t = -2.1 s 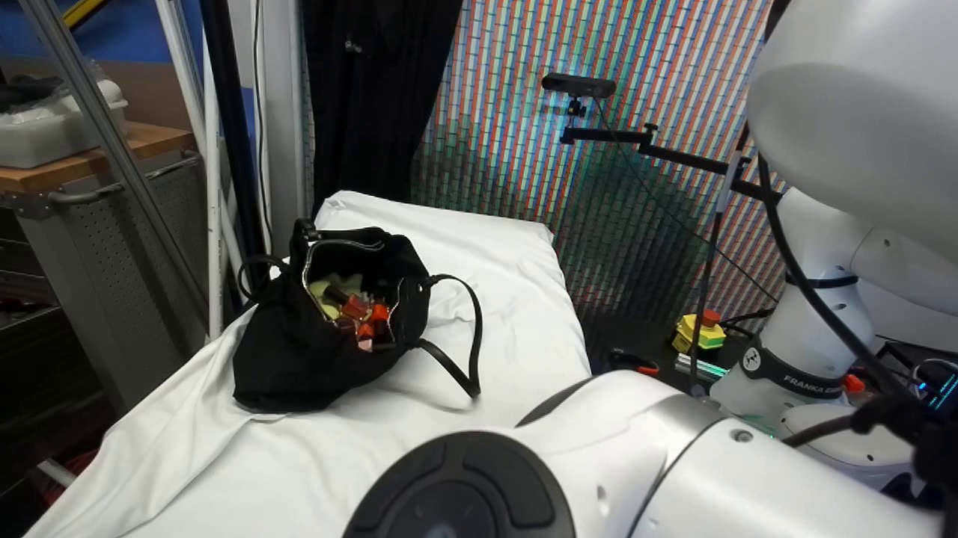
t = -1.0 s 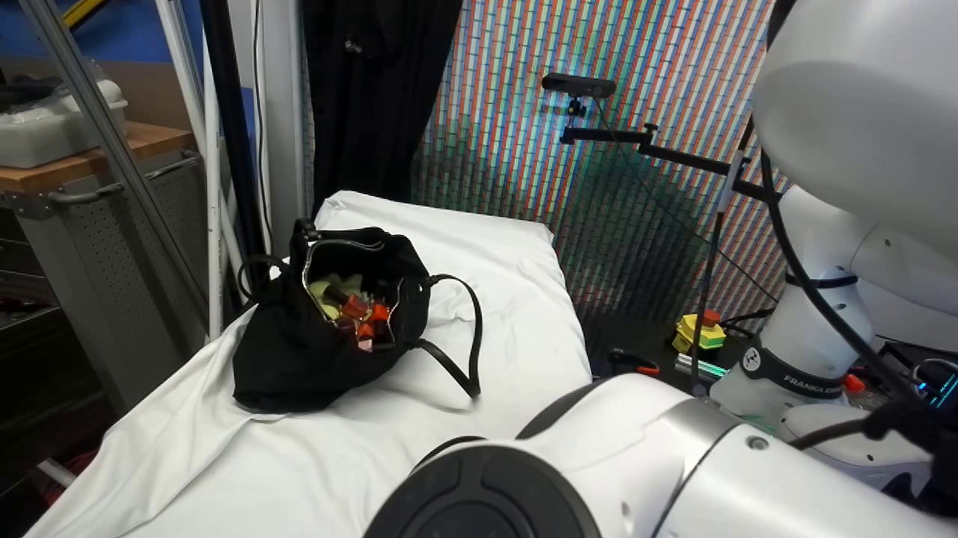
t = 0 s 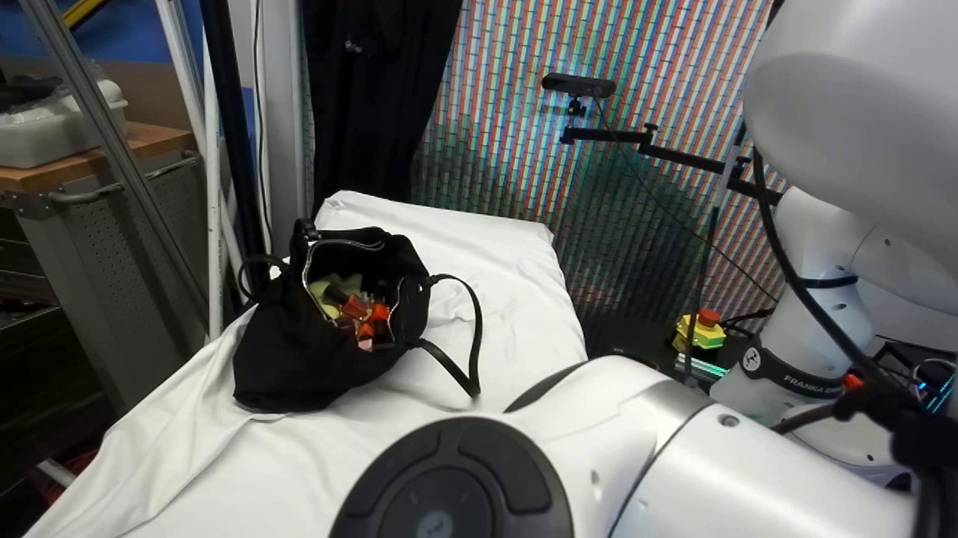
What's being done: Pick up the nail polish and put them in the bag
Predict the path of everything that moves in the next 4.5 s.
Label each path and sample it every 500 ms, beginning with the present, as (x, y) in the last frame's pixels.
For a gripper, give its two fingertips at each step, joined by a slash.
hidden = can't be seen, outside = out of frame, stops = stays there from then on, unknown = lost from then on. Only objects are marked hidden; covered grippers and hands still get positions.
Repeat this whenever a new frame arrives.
gripper: outside outside outside (389, 448)/(395, 482) (367, 344)/(367, 369) (357, 285)/(351, 304) (349, 275)/(338, 293) (357, 260)/(333, 295) (412, 238)/(401, 281) (483, 209)/(488, 252)

